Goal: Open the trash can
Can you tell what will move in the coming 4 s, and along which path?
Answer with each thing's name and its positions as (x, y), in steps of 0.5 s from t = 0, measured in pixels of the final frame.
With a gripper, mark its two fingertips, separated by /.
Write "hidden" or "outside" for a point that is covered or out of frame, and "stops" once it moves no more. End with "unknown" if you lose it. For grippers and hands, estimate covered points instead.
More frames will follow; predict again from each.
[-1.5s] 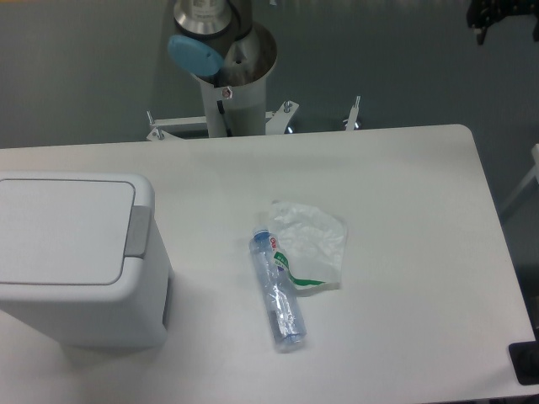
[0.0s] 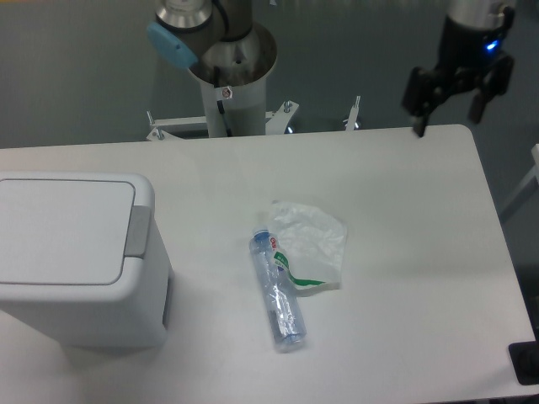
gripper: (480, 118)/(427, 131) (377, 176)/(321, 187) (291, 209)/(229, 215) (219, 242)/(153, 243) (204, 243)/(138, 243) (204, 243)/(140, 243) (205, 243)/(142, 243) (209, 242)/(145, 242) (217, 241)/(154, 242)

